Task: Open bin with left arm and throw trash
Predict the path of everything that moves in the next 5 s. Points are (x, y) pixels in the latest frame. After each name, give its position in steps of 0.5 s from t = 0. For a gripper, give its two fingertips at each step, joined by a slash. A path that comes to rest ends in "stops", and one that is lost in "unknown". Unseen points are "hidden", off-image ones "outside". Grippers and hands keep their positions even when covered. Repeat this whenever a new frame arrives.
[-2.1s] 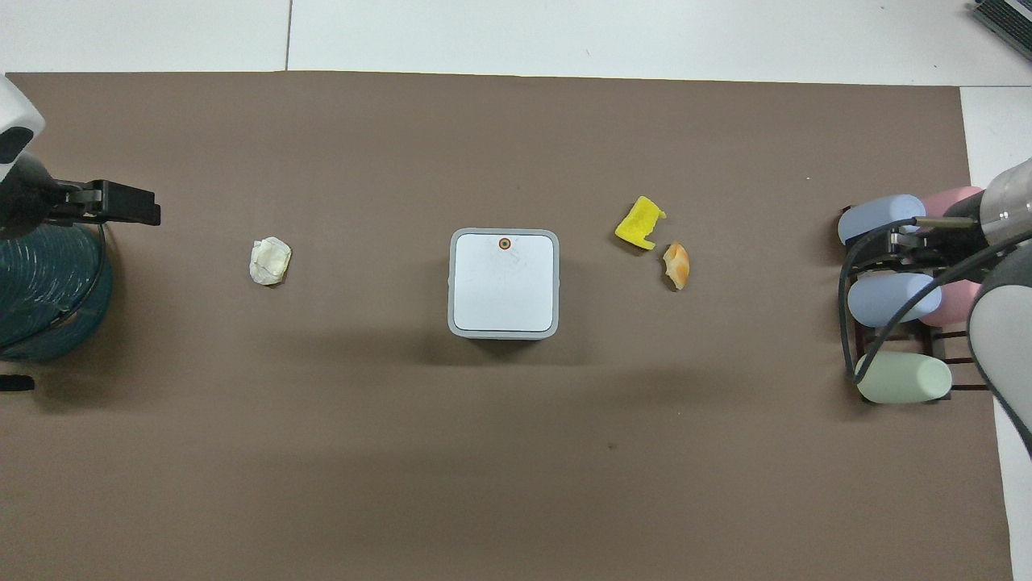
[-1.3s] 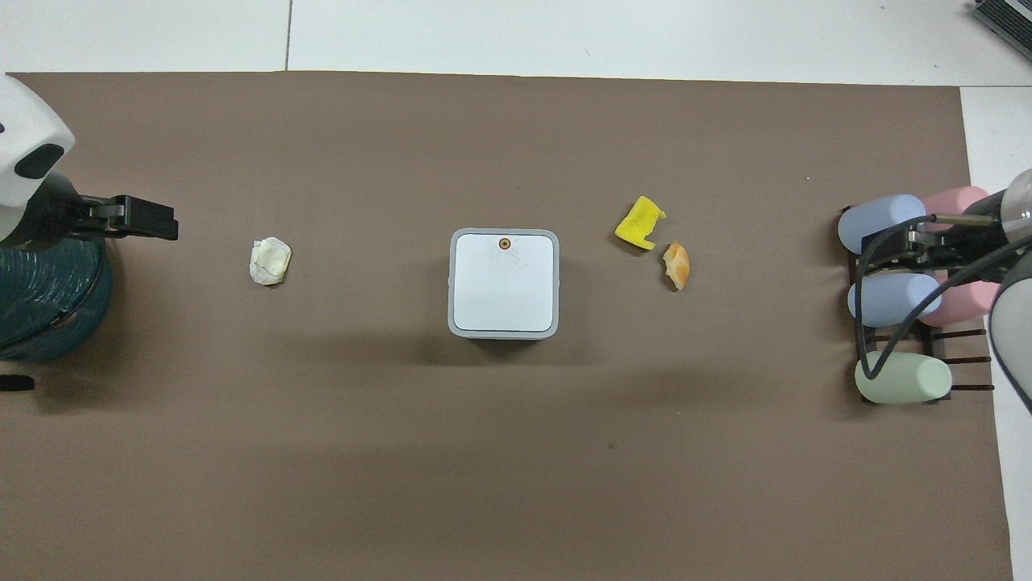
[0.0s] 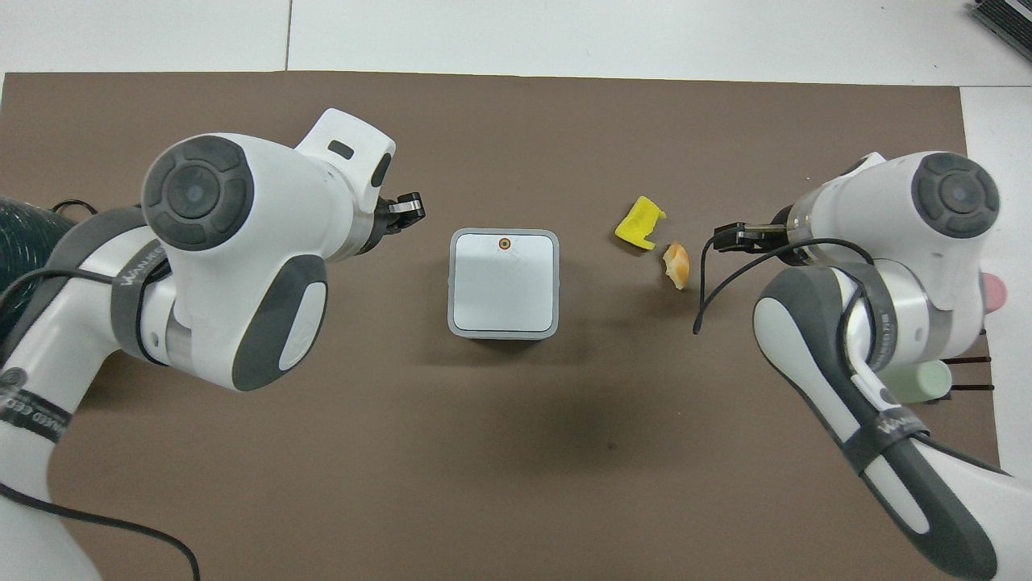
white bin lid: (503, 282) (503, 282) (503, 282) (503, 282) (503, 282) (503, 318) stops
orange bread-like scrap: (677, 265) (677, 265) (681, 265) (682, 265) (685, 262) (660, 252) (609, 242) hidden (504, 262) stops
robot's left gripper: (392, 221)/(392, 221) (456, 206)/(455, 206) (487, 220)/(487, 220) (497, 230)/(496, 230) (478, 226)/(478, 227) (402, 194)/(401, 194) (314, 190)/(305, 192) (280, 208)/(230, 213) (275, 231)/(228, 233) (280, 253)/(250, 254) (267, 246)/(263, 246)
robot's right gripper: (785, 248)/(724, 244) (732, 251)/(677, 249) (703, 263)/(667, 262) (687, 262)/(680, 262) (686, 262)/(682, 262) (658, 251)/(653, 251) (594, 241)/(589, 239) (524, 274)/(519, 272) (545, 277)/(494, 262) (548, 277)/(485, 258) (547, 276)/(485, 258)

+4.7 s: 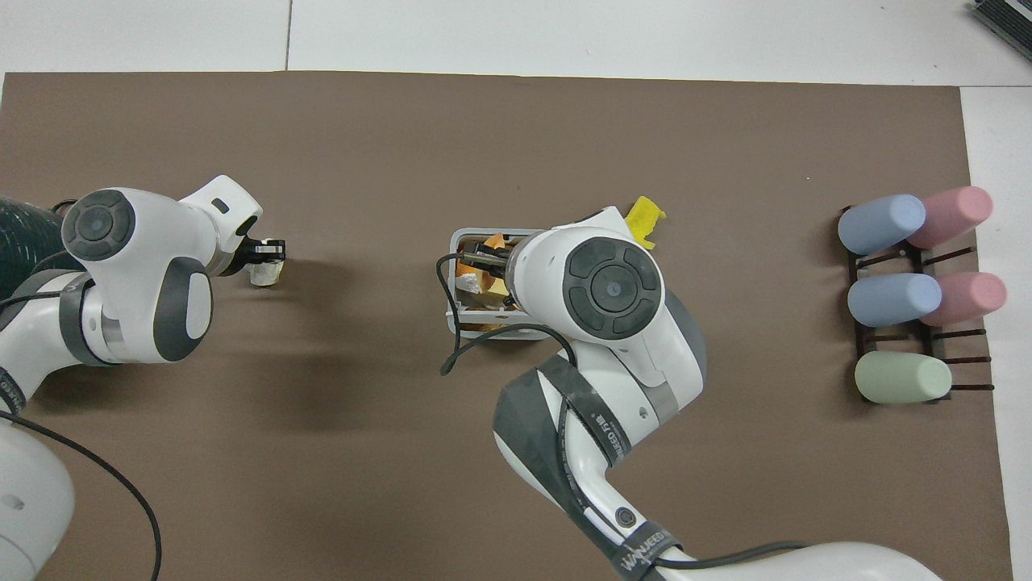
crumpled white paper: (266, 263) (268, 247) (280, 225) (330, 214) (434, 237) (490, 273) (497, 268) stops
yellow sponge scrap: (640, 223) (640, 223) (640, 223) hidden (640, 223) (640, 223) (643, 221) (637, 208) (579, 218) (539, 249) (525, 270)
orange bread-like scrap: (497, 260) (497, 261) (495, 282) (497, 278) (497, 278) (497, 278) hidden hidden hidden hidden hidden
robot's left gripper: (273, 253)/(253, 254) (271, 236)/(266, 236) (284, 213)/(279, 213) (336, 200)/(331, 201) (437, 220)/(432, 220) (493, 248)/(483, 249) (502, 234)/(444, 242) (339, 182)/(275, 191) (180, 194)/(112, 198) (153, 209)/(62, 211) (158, 217)/(70, 219)
robot's right gripper: (548, 276)/(485, 258) (547, 276)/(485, 258) (549, 275)/(486, 256) (619, 234)/(558, 219) (669, 214)/(615, 201) (663, 227)/(622, 219) (642, 226)/(640, 225) (644, 210)/(642, 210) (578, 221)/(576, 221) (529, 262)/(527, 261) (546, 268)/(502, 262)

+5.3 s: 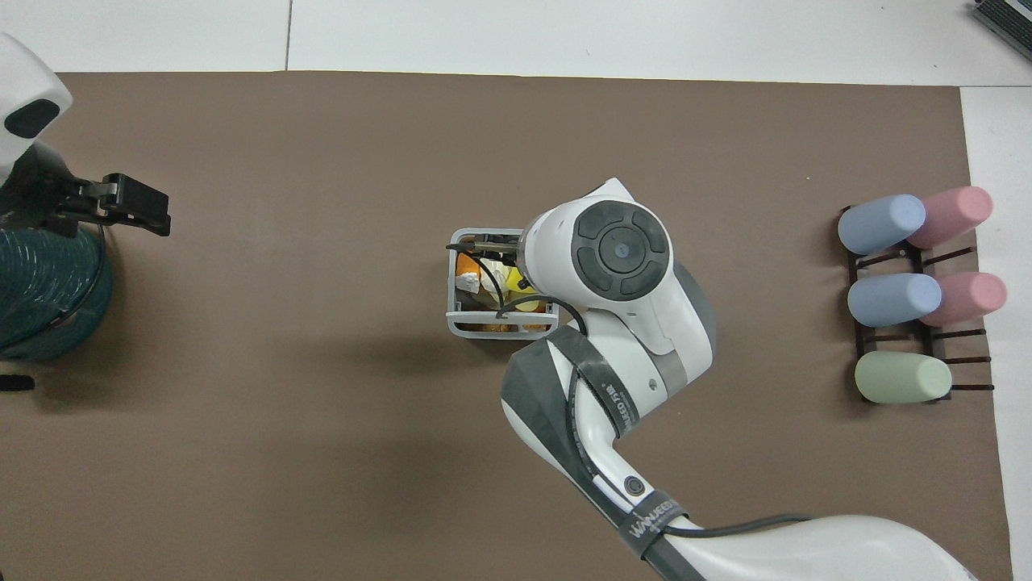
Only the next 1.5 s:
robot's right gripper: (561, 261)/(497, 251) (659, 211)/(594, 193) (834, 213)/(759, 200) (899, 257)/(816, 247)

